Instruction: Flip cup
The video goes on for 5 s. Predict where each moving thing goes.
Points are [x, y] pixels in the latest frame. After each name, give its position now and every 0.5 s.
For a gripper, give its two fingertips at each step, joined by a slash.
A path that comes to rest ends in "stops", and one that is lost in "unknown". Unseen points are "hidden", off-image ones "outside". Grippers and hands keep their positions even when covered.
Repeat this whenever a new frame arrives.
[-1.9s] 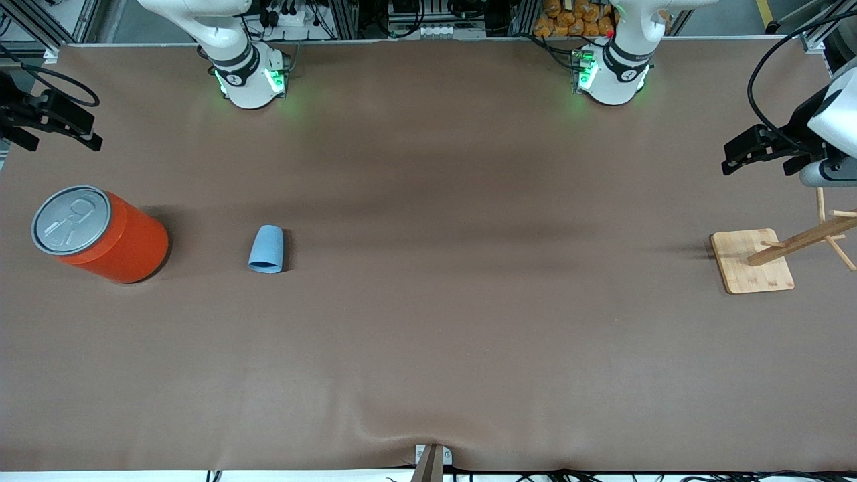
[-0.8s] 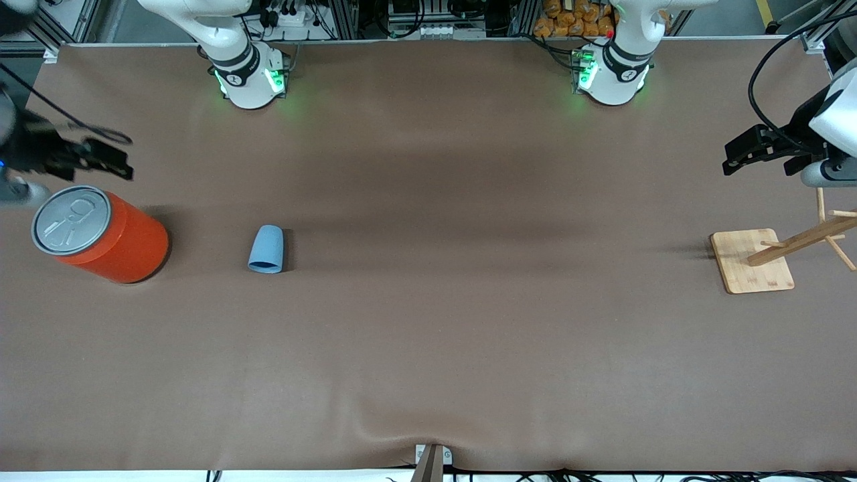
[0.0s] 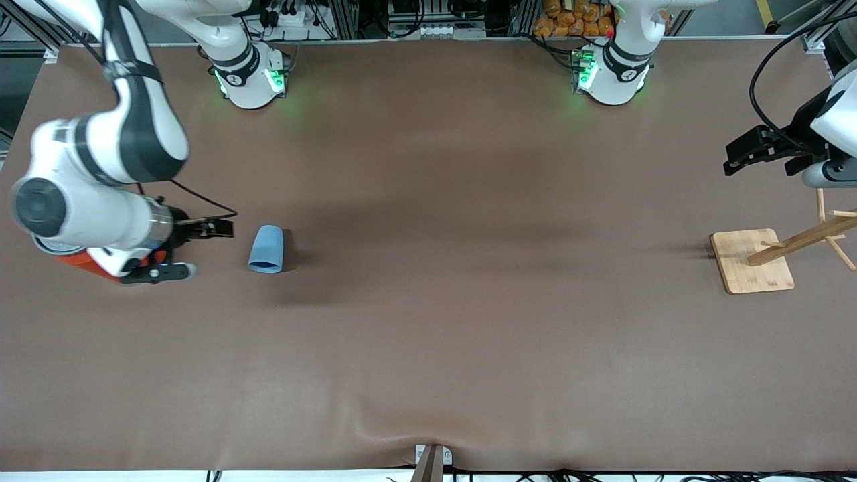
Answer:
blue cup: [266, 249] [267, 250] [268, 250] [286, 250] [314, 248] [370, 246] [420, 234] [447, 219] [458, 213] stops
robot's left gripper: [728, 171]/[784, 171] [728, 171]/[784, 171] [729, 171]/[785, 171] [729, 171]/[785, 171] [729, 171]/[786, 171] [729, 171]/[786, 171] [730, 172]/[786, 171] [730, 172]/[786, 171] [733, 174]/[789, 172] [734, 189]/[786, 185] [689, 232]/[732, 228]
robot's right gripper: [187, 236]/[228, 233] [224, 244]/[261, 240] [244, 249]/[279, 246] [255, 257]/[284, 254] [270, 257]/[301, 249] [352, 255]/[381, 233] [417, 253]/[427, 222] [459, 228]/[458, 201] stops

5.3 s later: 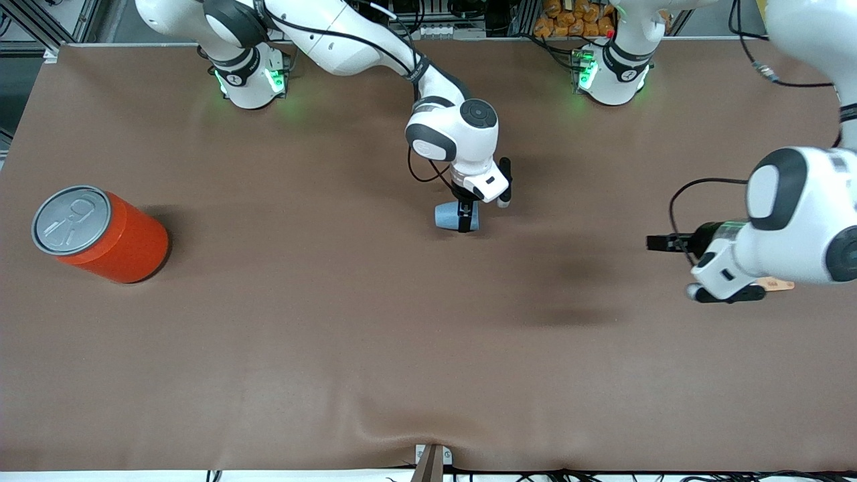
blue cup: [457, 217] [457, 221] [458, 218] [458, 216] [458, 214] [458, 214] [465, 208] [481, 209] [519, 234] [580, 277] [627, 311]
robot's left gripper: [649, 241]/[690, 240] [636, 247]/[674, 244] [595, 246]/[626, 240] [511, 224]/[539, 219] [469, 230]/[497, 220] [451, 230]/[479, 219] [453, 222]/[473, 217] [469, 222]/[473, 221] [497, 249]/[500, 248] [581, 296]/[584, 294] [624, 340]/[627, 338]
robot's right gripper: [462, 231]/[463, 203] [464, 225]/[465, 196] [457, 204]/[463, 172] [368, 254]/[394, 219] [234, 301]/[278, 270] [133, 274]/[187, 252] [96, 208]/[151, 213] [73, 161]/[120, 175] [56, 154]/[102, 171] [53, 146]/[101, 162] [61, 137]/[109, 153]

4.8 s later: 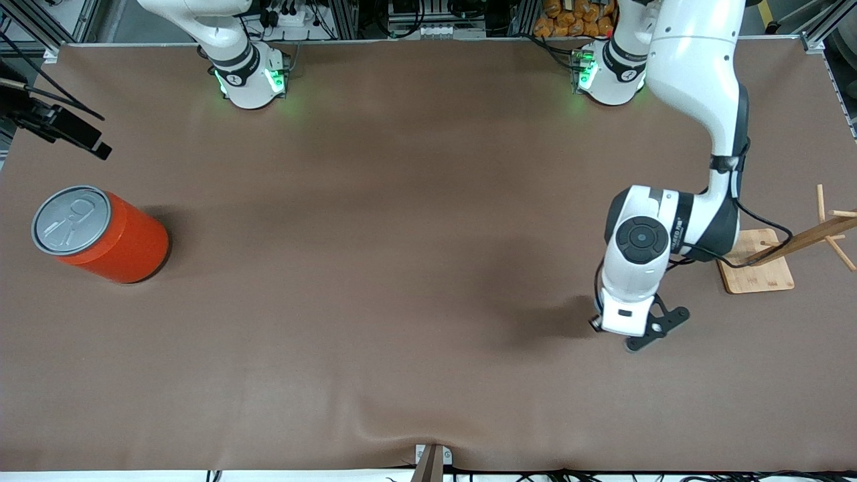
blue cup: [619, 303] [642, 326] [650, 332] [643, 329] stops
robot's left gripper: [614, 328]/[617, 326] [639, 349]/[641, 346] [645, 351]/[648, 348] [631, 360]/[653, 336] [648, 364]/[681, 336] [696, 343]/[740, 321] [708, 279]/[761, 264] [727, 225]/[785, 219] [707, 165]/[766, 169] [706, 162]/[763, 168] [701, 175]/[757, 180]
robot's right gripper: [58, 138]/[106, 154] [58, 140]/[106, 155] [48, 139]/[102, 151] [28, 142]/[93, 145] stops

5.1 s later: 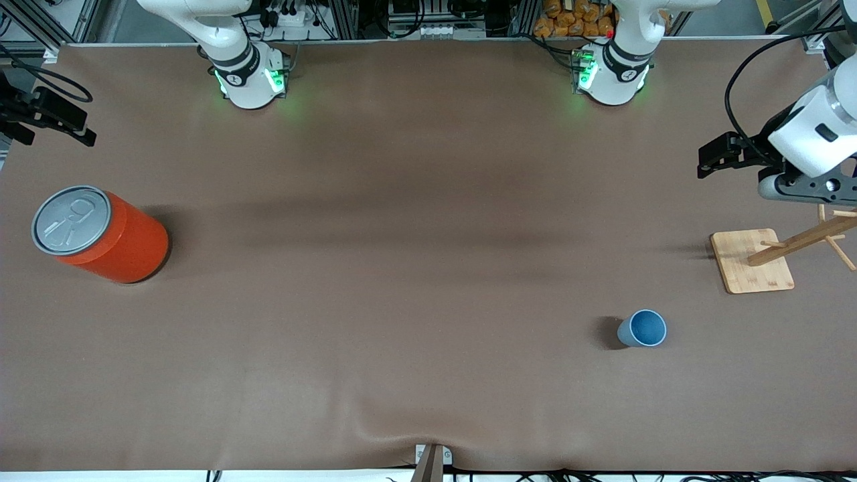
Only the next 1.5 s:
robot's left gripper: [701, 174]/[757, 179] [710, 169]/[769, 171] [716, 165]/[776, 165] [717, 164]/[777, 164]

